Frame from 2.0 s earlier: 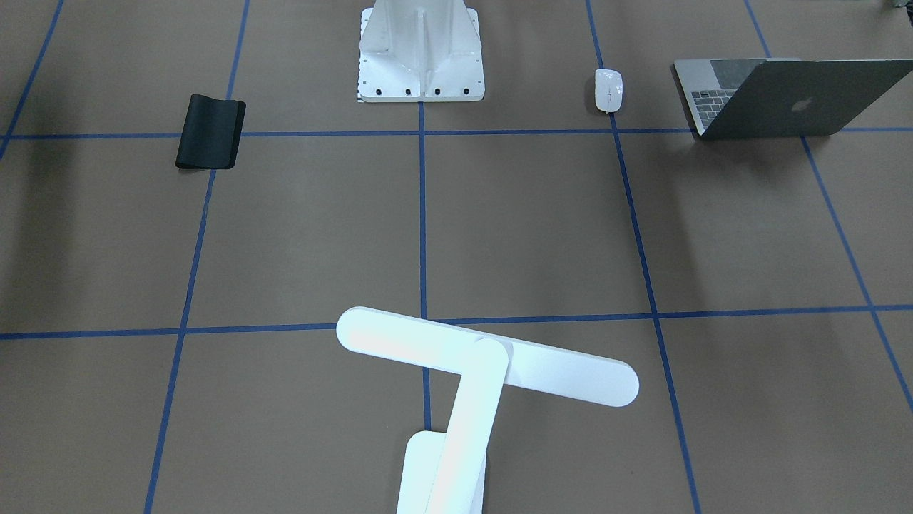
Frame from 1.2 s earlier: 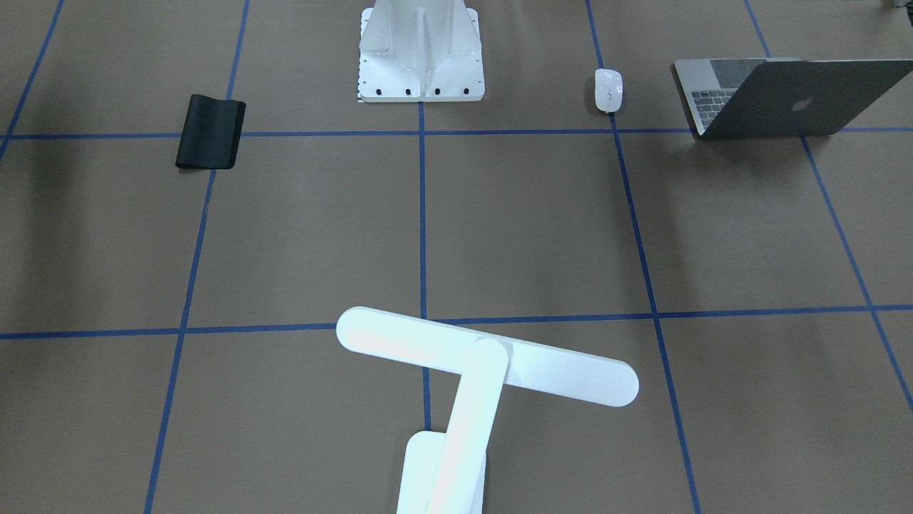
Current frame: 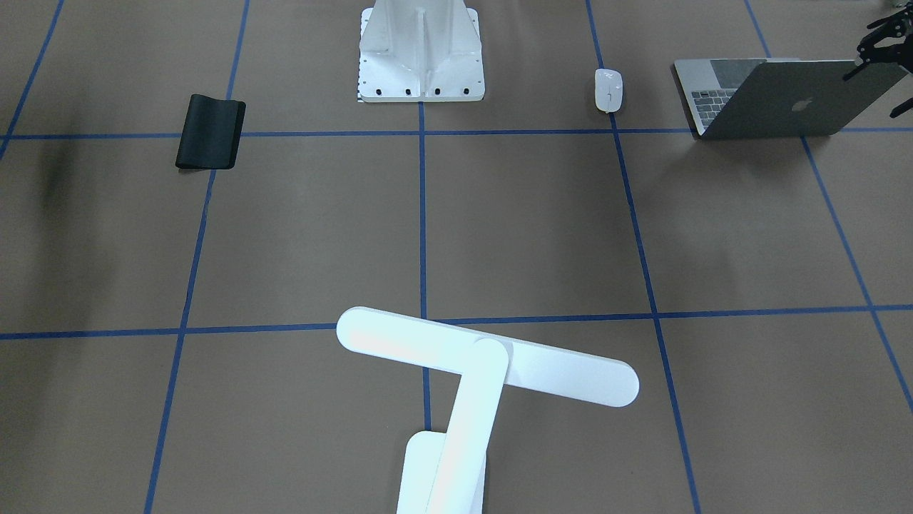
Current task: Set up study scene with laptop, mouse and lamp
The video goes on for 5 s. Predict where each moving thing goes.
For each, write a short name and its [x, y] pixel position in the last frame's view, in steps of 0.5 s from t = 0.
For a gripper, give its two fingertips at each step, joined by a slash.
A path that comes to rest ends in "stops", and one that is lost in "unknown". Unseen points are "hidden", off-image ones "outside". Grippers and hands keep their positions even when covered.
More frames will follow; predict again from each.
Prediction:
robot's left gripper: [894, 115]/[850, 81] [858, 101]/[824, 63] [842, 98]/[812, 57] [836, 96]/[811, 53] [844, 99]/[823, 57] [845, 95]/[827, 53] [833, 92]/[821, 55] [829, 89]/[820, 60] [826, 81]/[821, 66] [825, 77]/[823, 72] [828, 75]/[827, 72]

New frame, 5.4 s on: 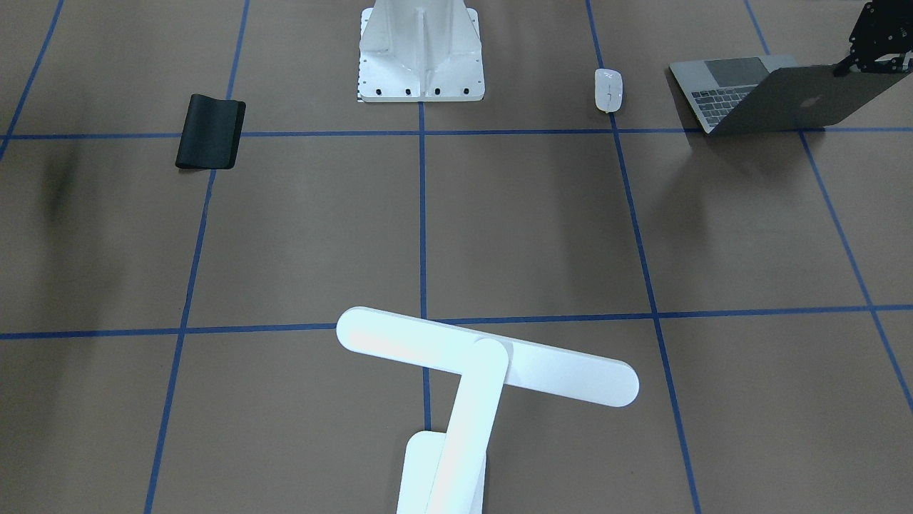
grey laptop: [782, 94] [783, 112] [774, 139] [751, 180] [711, 213] [654, 238] [600, 261] [581, 267] [559, 279] [540, 287] [533, 282]
robot's left gripper: [838, 74]/[837, 71] [849, 80]/[848, 78] [849, 110]/[848, 107] [829, 147]/[827, 144] [740, 183]/[739, 181] [667, 197]/[666, 194] [617, 230]/[616, 227] [575, 242]/[575, 239] [559, 261]/[559, 258] [555, 270]/[554, 265] [545, 281]/[544, 270]
robot's right gripper: outside outside [22, 179]/outside [47, 161]/outside [50, 154]/outside [52, 144]/[2, 167] [56, 137]/[6, 160] stops

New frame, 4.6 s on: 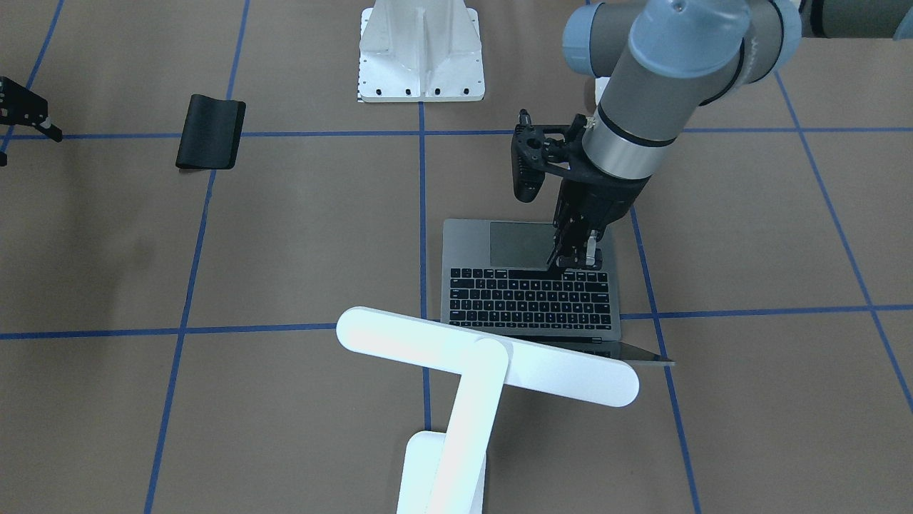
robot's left gripper: [555, 272]/[554, 266] [545, 285]/[543, 266] [583, 270]/[574, 238] [661, 211]/[616, 172] [638, 158]/[586, 140] [627, 136]/[578, 121] [631, 128]/[582, 112] stops
robot's right gripper: [57, 138]/[7, 160] [58, 138]/[7, 161] [92, 140]/[43, 158] [126, 133]/[80, 150] [168, 123]/[126, 139] [179, 132]/[140, 144] [187, 130]/[154, 140] [195, 127]/[162, 135] [194, 128]/[161, 135] [196, 128]/[163, 134] [197, 127]/[169, 132]

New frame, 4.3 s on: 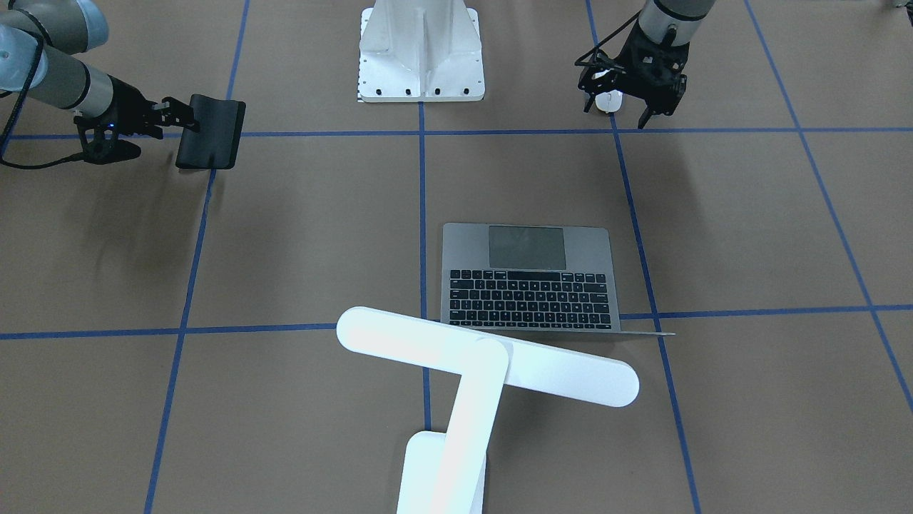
black mouse pad: [211, 131] [211, 131] [211, 131] [211, 131] [213, 131] [214, 132] [210, 137] [207, 143] [201, 153] [200, 169] [213, 187]
robot's left gripper: [637, 126]/[588, 110] [638, 126]/[589, 110] [638, 126]/[589, 111] [641, 127]/[592, 111] [642, 127]/[593, 112] [643, 127]/[594, 112] [643, 127]/[594, 112] [643, 127]/[594, 111] [663, 114]/[613, 99] [688, 106]/[639, 94] [687, 99]/[639, 92]
robot's right gripper: [195, 128]/[161, 135] [197, 127]/[167, 133] [199, 127]/[170, 132] [197, 128]/[175, 132] [197, 128]/[177, 131] [193, 129]/[184, 131] [191, 129]/[188, 130] [188, 132]/[186, 132] [180, 135]/[179, 135] [181, 152]/[178, 153] [191, 174]/[189, 175]

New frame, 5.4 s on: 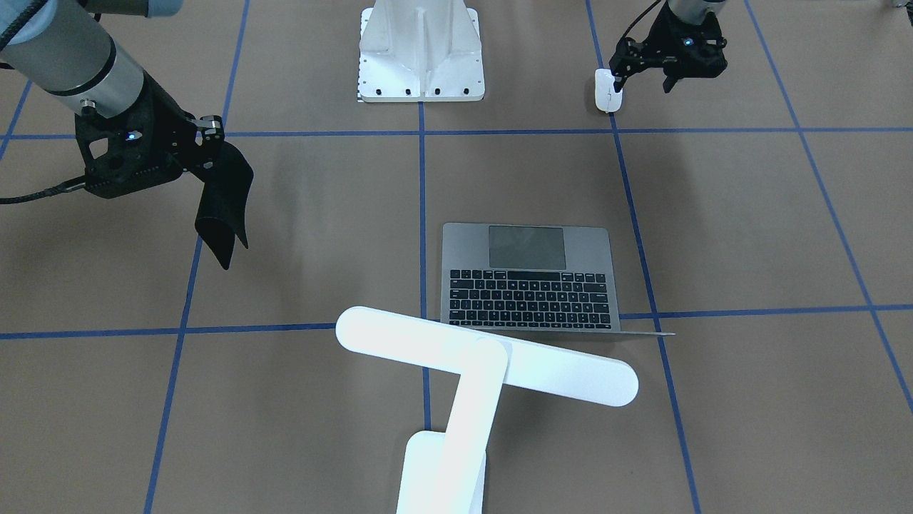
black mouse pad: [224, 201] [261, 225] [294, 245] [294, 240] [294, 236] [297, 239] [306, 255] [315, 271] [320, 280] stops
robot's left gripper: [665, 91]/[619, 90] [645, 82]/[601, 81] [658, 107]/[618, 101] [662, 110]/[623, 104] [651, 91]/[611, 85] [641, 82]/[601, 74] [634, 85]/[595, 77] [626, 89]/[588, 81] [621, 90]/[588, 83] [617, 92]/[585, 85] [610, 95]/[583, 88]
robot's right gripper: [210, 175]/[207, 176] [234, 184]/[231, 185] [281, 217]/[277, 218] [285, 210]/[281, 211] [281, 206]/[277, 208] [281, 203]/[275, 204] [297, 194]/[262, 206] [307, 188]/[242, 210] stops

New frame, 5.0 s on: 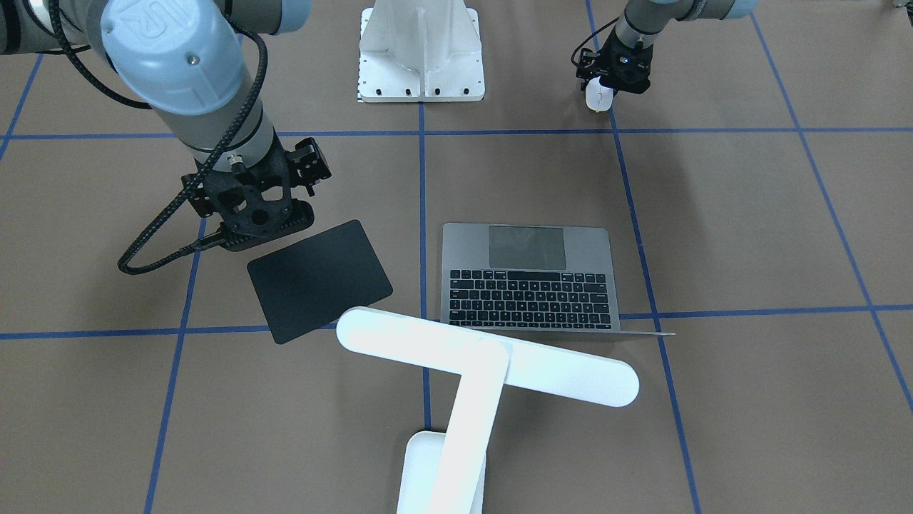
white computer mouse: [599, 91] [598, 91] [595, 91] [585, 100] [562, 112] [529, 129] [482, 162] [428, 207] [373, 251] [365, 264] [362, 273]
robot's left gripper: [610, 95]/[583, 88] [608, 94]/[583, 89] [607, 94]/[582, 88] [606, 99]/[581, 93] [556, 116]/[528, 110] [525, 138]/[494, 133] [470, 184]/[438, 181] [419, 224]/[384, 222] [386, 249]/[352, 247] [377, 257]/[342, 255] [371, 258]/[333, 257]
robot's right gripper: [306, 190]/[240, 212] [307, 189]/[242, 211] [304, 188]/[240, 210] [295, 181]/[231, 204] [250, 190]/[183, 216] [207, 211]/[137, 240] [161, 237]/[86, 267] [115, 263]/[40, 296] [90, 273]/[13, 305] stops

